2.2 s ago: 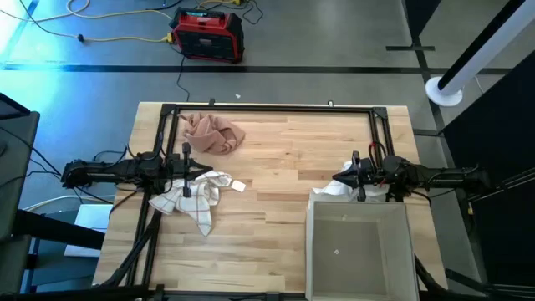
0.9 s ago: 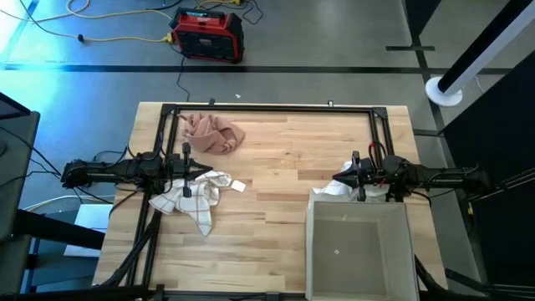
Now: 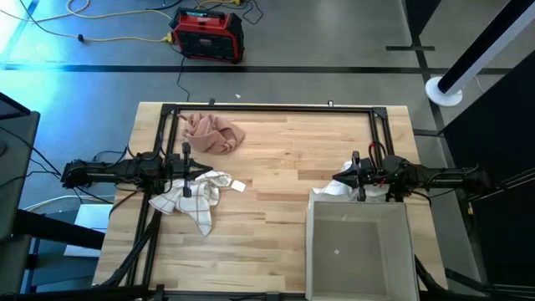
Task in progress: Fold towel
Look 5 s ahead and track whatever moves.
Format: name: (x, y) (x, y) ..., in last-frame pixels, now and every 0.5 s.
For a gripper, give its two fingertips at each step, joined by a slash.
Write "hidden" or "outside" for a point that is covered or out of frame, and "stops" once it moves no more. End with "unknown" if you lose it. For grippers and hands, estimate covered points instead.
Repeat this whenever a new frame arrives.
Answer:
beige fabric bin: (359, 249) (359, 249) (359, 249) (359, 249) (359, 249) (359, 249) (359, 249) (358, 250) (316, 214) (295, 131) (292, 115)
robot's left gripper: (213, 170)/(213, 170) (198, 143)/(198, 143) (194, 120)/(194, 120) (217, 124)/(217, 124) (215, 135)/(215, 135) (224, 160)/(224, 160) (227, 174)/(227, 174) (222, 175)/(222, 175) (204, 167)/(204, 167) (196, 161)/(196, 161) (192, 161)/(192, 161)
robot's right gripper: (332, 178)/(332, 178) (343, 157)/(343, 157) (352, 139)/(352, 139) (315, 160)/(315, 160) (337, 182)/(337, 182) (359, 203)/(360, 196) (362, 214)/(363, 201) (363, 210)/(363, 209) (340, 176)/(340, 176) (329, 122)/(329, 122) (323, 116)/(323, 116)

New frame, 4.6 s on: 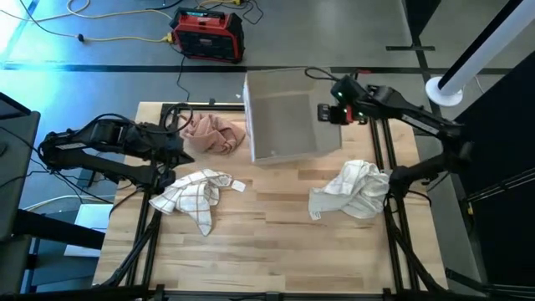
white towel with faint gray checks: (353, 191) (353, 191) (353, 191) (353, 191) (353, 191) (353, 191) (352, 193) (350, 199) (342, 200) (306, 178) (271, 156)
robot's left gripper: (194, 161)/(194, 161) (191, 161)/(191, 161) (192, 158)/(192, 158) (192, 158)/(192, 158) (193, 158)/(193, 158) (208, 167)/(208, 167) (216, 182)/(216, 182) (219, 181)/(219, 181) (219, 179)/(219, 179) (241, 185)/(241, 185) (246, 155)/(246, 156)
robot's right gripper: (328, 120)/(328, 120) (321, 117)/(321, 117) (328, 115)/(328, 115) (327, 113)/(331, 113) (333, 91)/(341, 93) (343, 167)/(345, 160) (348, 197)/(350, 188) (343, 193)/(345, 190) (324, 177)/(324, 177) (304, 105)/(304, 105) (284, 104)/(284, 104)

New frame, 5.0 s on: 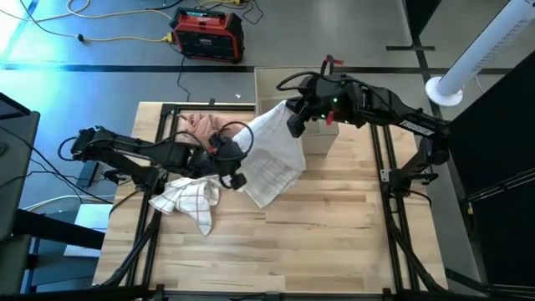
white towel with faint gray checks: (271, 156) (270, 158) (269, 160) (269, 161) (269, 163) (264, 174) (250, 203) (252, 203) stops
robot's left gripper: (246, 155)/(246, 156) (263, 148)/(266, 156) (256, 144)/(261, 154) (271, 151)/(274, 160) (262, 171)/(262, 171) (204, 138)/(204, 138) (237, 164)/(237, 164) (258, 164)/(259, 168) (220, 190)/(221, 202) (223, 239)/(225, 248) (216, 238)/(216, 247)
robot's right gripper: (284, 104)/(284, 104) (283, 106)/(283, 106) (281, 114)/(281, 114) (281, 115)/(281, 115) (290, 116)/(290, 116) (318, 139)/(318, 139) (309, 149)/(309, 149) (300, 155)/(300, 155) (309, 151)/(309, 151) (323, 144)/(323, 144) (326, 146)/(326, 146)

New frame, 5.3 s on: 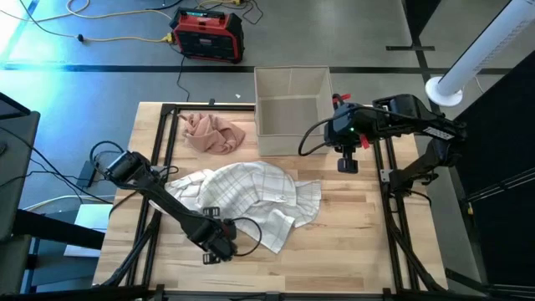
white towel with faint gray checks: (256, 203) (256, 203) (257, 202) (257, 201) (257, 201) (257, 201) (257, 201) (257, 201) (268, 196) (293, 164) (298, 124)
robot's left gripper: (217, 232)/(217, 241) (219, 232)/(220, 241) (215, 225)/(215, 226) (195, 192)/(195, 192) (189, 174)/(190, 174) (188, 179)/(189, 179) (188, 179)/(188, 180) (189, 178)/(189, 178) (210, 181)/(210, 182) (217, 107)/(217, 108) (198, 66)/(198, 66)
robot's right gripper: (327, 146)/(327, 146) (327, 146)/(327, 146) (333, 154)/(333, 154) (334, 160)/(334, 160) (301, 189)/(301, 189) (299, 200)/(295, 192) (291, 200)/(287, 193) (287, 198)/(287, 198) (314, 175)/(314, 175) (368, 95)/(368, 95) (401, 63)/(401, 63)

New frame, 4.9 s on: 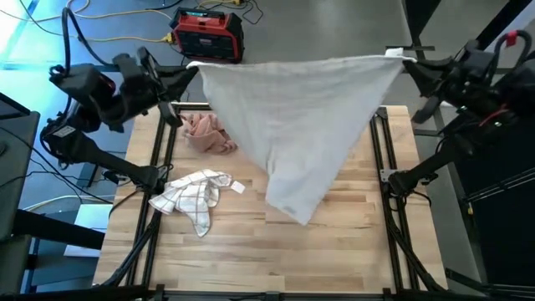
white towel with faint gray checks: (298, 120) (295, 142) (310, 170) (310, 188) (306, 176) (302, 149) (300, 164) (316, 192) (324, 212) (308, 198) (300, 191)
robot's left gripper: (198, 67)/(199, 67) (196, 89)/(196, 89) (182, 114)/(182, 115) (182, 119)/(181, 120) (214, 91)/(215, 92) (216, 88)/(217, 88) (171, 138)/(171, 139) (172, 142)/(171, 143) (239, 122)/(239, 123) (243, 131)/(243, 131) (229, 126)/(229, 126)
robot's right gripper: (400, 63)/(400, 63) (386, 110)/(386, 110) (437, 141)/(437, 141) (477, 153)/(477, 153) (417, 102)/(417, 102) (417, 88)/(417, 88) (435, 177)/(435, 177) (507, 193)/(507, 193) (437, 128)/(437, 128) (373, 120)/(373, 120) (374, 121)/(374, 121)

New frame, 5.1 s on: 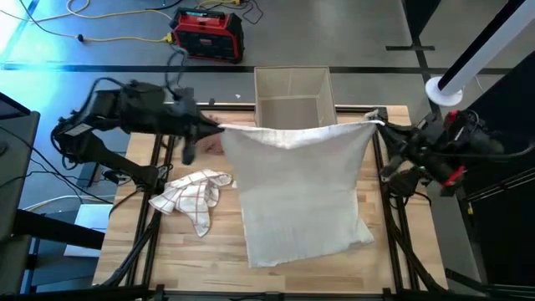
white towel with faint gray checks: (299, 191) (283, 173) (261, 185) (239, 197) (239, 202) (237, 208) (235, 209) (234, 209) (234, 209) (241, 207) (247, 204)
robot's left gripper: (224, 129)/(224, 130) (182, 109)/(182, 110) (188, 116)/(187, 117) (213, 121)/(213, 121) (220, 136)/(220, 137) (202, 185)/(202, 185) (178, 209)/(178, 209) (177, 212)/(176, 213) (179, 211)/(178, 211) (183, 206)/(183, 206) (210, 209)/(210, 210)
robot's right gripper: (377, 122)/(377, 122) (404, 109)/(404, 109) (376, 168)/(376, 168) (326, 166)/(326, 166) (293, 180)/(293, 180) (278, 198)/(278, 195) (259, 205)/(256, 195) (254, 197)/(251, 188) (255, 206)/(254, 203) (272, 183)/(272, 183) (310, 190)/(310, 190)

